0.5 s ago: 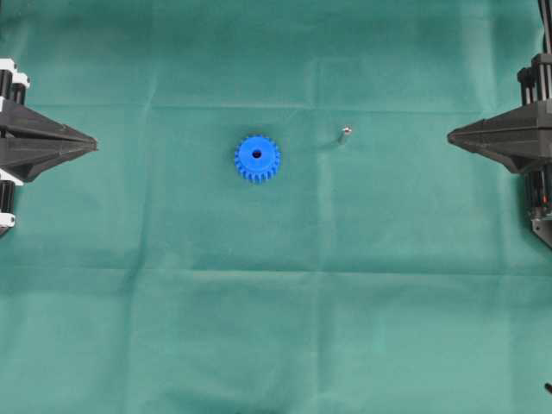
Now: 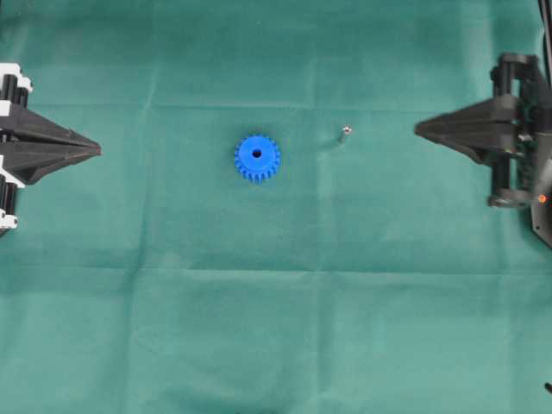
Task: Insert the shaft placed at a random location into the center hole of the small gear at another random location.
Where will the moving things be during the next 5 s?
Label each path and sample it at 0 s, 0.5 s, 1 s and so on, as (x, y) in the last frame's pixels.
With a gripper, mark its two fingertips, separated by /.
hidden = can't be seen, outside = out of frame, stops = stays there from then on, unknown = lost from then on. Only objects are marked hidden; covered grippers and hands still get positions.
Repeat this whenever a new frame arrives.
small metal shaft: (345, 135) (345, 135) (345, 135) (345, 135) (346, 130) (344, 125) (341, 119) (301, 133) (267, 145) (256, 149) (254, 152)
robot's right gripper: (410, 126)/(410, 124) (355, 148)/(363, 100) (340, 143)/(352, 101) (333, 143)/(344, 106) (337, 128)/(339, 121) (334, 114)/(336, 107) (334, 112)/(336, 105) (289, 133)/(290, 125) (248, 145)/(249, 137) (244, 147)/(245, 140) (242, 150)/(243, 143)

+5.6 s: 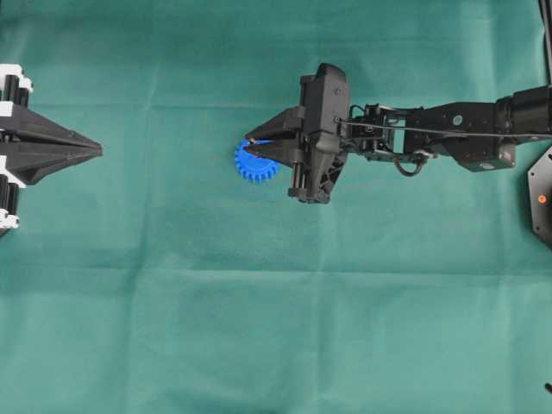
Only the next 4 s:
robot's right gripper: (239, 145)/(240, 138) (239, 143)/(240, 135) (241, 149)/(242, 142) (244, 154)/(245, 146) (244, 155)/(245, 147) (241, 171)/(246, 128) (234, 157)/(239, 113) (247, 156)/(252, 111) (294, 155)/(299, 108)

